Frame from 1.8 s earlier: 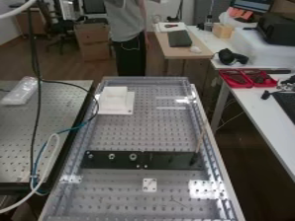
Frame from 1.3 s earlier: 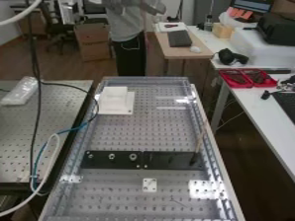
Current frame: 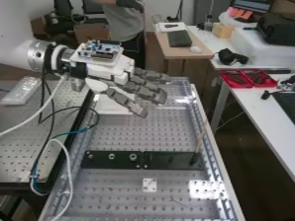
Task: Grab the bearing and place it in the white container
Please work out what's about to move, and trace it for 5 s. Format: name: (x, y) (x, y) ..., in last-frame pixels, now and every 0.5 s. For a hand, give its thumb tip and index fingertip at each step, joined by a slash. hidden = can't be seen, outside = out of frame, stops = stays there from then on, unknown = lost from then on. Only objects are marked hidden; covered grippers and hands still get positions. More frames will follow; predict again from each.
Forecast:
white and grey robot hand: (145, 115)/(162, 102) (138, 148)/(153, 137) (140, 164)/(152, 154) (144, 169)/(152, 159) (146, 173)/(152, 163) (146, 177)/(151, 167) (146, 177)/(149, 168) (145, 177)/(148, 169) (145, 179)/(147, 169) stops
human hand, black glove on the left: (140, 8)/(143, 11) (139, 18)/(142, 22) (139, 24)/(142, 28) (140, 27)/(143, 31) (140, 29)/(144, 32) (140, 32)/(145, 33) (140, 33)/(145, 34) (140, 36)/(145, 36) stops

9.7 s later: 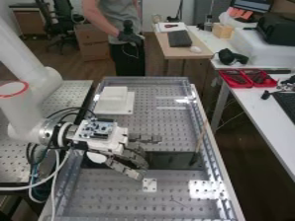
white and grey robot hand: (141, 178)/(147, 169) (141, 180)/(146, 170) (141, 181)/(146, 171) (142, 182)/(145, 172) (142, 181)/(145, 171) (142, 179)/(145, 169) (147, 153)/(149, 145) (150, 112)/(148, 104) (146, 82)/(143, 75) (140, 71)/(136, 64) (132, 69)/(129, 61)
human hand, black glove on the left: (139, 39)/(144, 39) (139, 39)/(144, 39) (139, 40)/(144, 40) (139, 40)/(144, 40) (140, 40)/(144, 40) (140, 37)/(145, 36) (141, 26)/(145, 25) (139, 14)/(143, 12) (135, 6)/(139, 5) (130, 3)/(134, 4) (127, 5)/(131, 6)

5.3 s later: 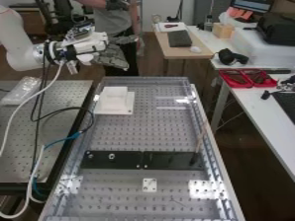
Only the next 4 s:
white and grey robot hand: (128, 68)/(125, 61) (125, 78)/(122, 72) (122, 89)/(119, 83) (123, 97)/(122, 91) (122, 103)/(123, 96) (121, 88)/(125, 81) (121, 60)/(129, 53) (119, 39)/(134, 30) (149, 60)/(170, 36)
human hand, black glove on the left: (125, 6)/(129, 7) (123, 13)/(127, 14) (122, 19)/(125, 21) (124, 22)/(128, 23) (123, 21)/(126, 23) outside outside outside outside
human hand, bare on the right: (136, 41)/(138, 48) (135, 42)/(137, 47) (134, 42)/(136, 46) (134, 42)/(136, 46) (135, 42)/(137, 46) (148, 41)/(152, 43) (169, 40)/(178, 39) stops

